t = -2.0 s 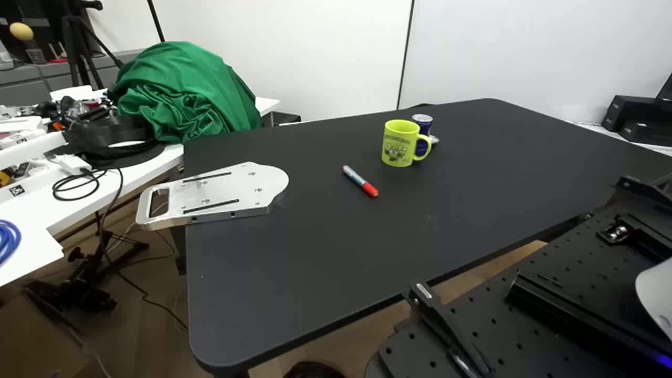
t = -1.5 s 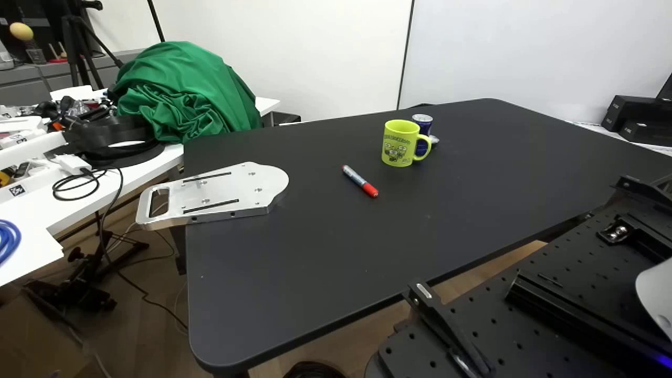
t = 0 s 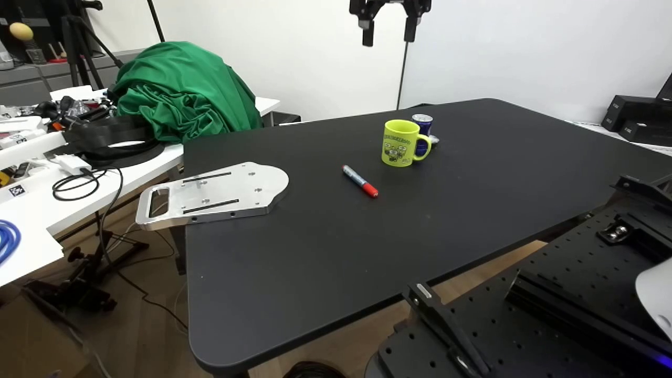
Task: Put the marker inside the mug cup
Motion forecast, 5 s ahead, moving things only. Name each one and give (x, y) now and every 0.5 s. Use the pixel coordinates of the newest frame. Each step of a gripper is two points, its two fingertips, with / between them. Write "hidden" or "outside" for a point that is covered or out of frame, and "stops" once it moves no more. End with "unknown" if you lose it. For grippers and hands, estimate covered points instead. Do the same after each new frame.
grey marker with red cap: (360, 181) (360, 181) (360, 181) (360, 181) (360, 181) (360, 181) (362, 181) (365, 178) (373, 141) (407, 73) (439, 67)
gripper: (406, 42)/(368, 46) (391, 79)/(356, 89) (389, 85)/(354, 94) (376, 121)/(341, 126) (380, 153)/(348, 160) (386, 182)/(356, 190) (378, 191)/(364, 195) (377, 190)/(369, 192) (384, 153)/(375, 155) (419, 77)/(408, 76) (445, 72)/(434, 70)

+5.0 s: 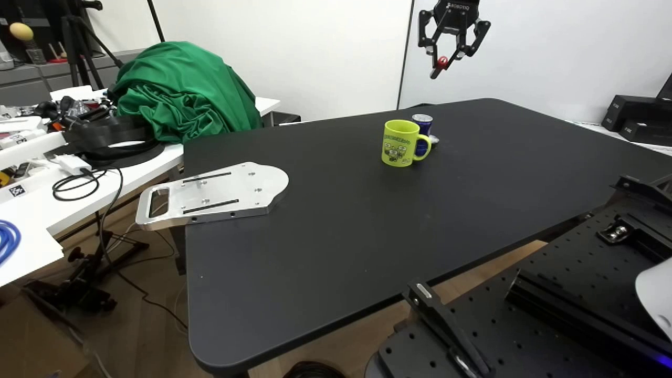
grey marker with red cap: (439, 67) (418, 78) (400, 86) (398, 106) (400, 136) stops
gripper: (445, 72)/(434, 70) (420, 81)/(411, 77) (396, 83)/(389, 78) (391, 104)/(385, 99) (398, 127)/(387, 119) (402, 125)/(379, 109) (430, 128)/(393, 112) (490, 126)/(446, 117) (482, 119)/(446, 114) (456, 117)/(424, 111) (442, 121)/(409, 109)

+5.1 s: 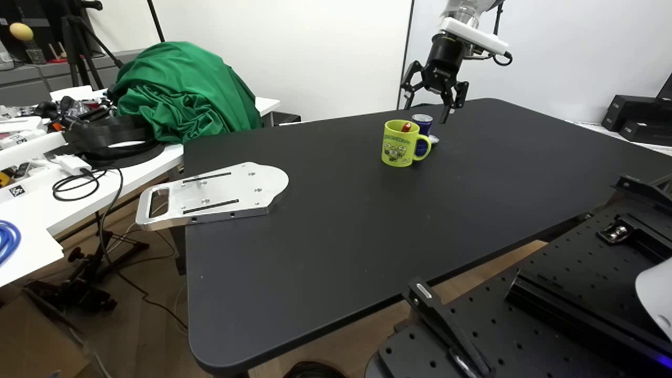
grey marker with red cap: (400, 141) (400, 141) (399, 140) (398, 137) (399, 128) (425, 106) (450, 83) (483, 67) (531, 80) (552, 103) (556, 131)
gripper: (441, 123)/(408, 111) (434, 135)/(402, 122) (421, 135)/(402, 127) (413, 132)/(406, 129) (406, 121)/(399, 117) (401, 73)/(393, 68) (434, 46)/(425, 42) (501, 52)/(490, 50) (549, 72)/(539, 73) (562, 100)/(552, 101) (563, 136)/(553, 135)

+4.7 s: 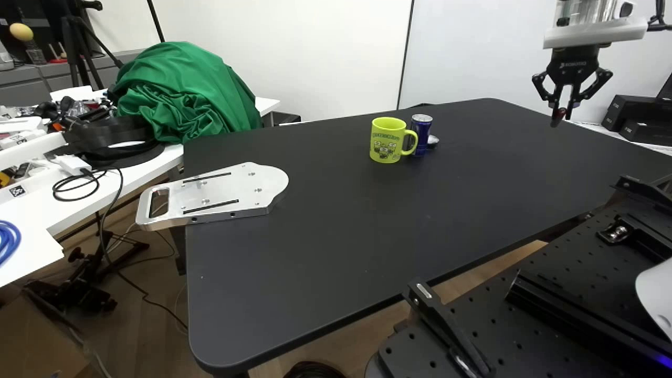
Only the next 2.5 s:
grey marker with red cap: (558, 117) (555, 143) (553, 166) (554, 177) (562, 181) (568, 183)
gripper: (565, 118)/(555, 118) (559, 149)/(550, 148) (550, 169)/(541, 167) (543, 169)/(516, 164) (526, 130)/(488, 122) (524, 126)/(486, 117)

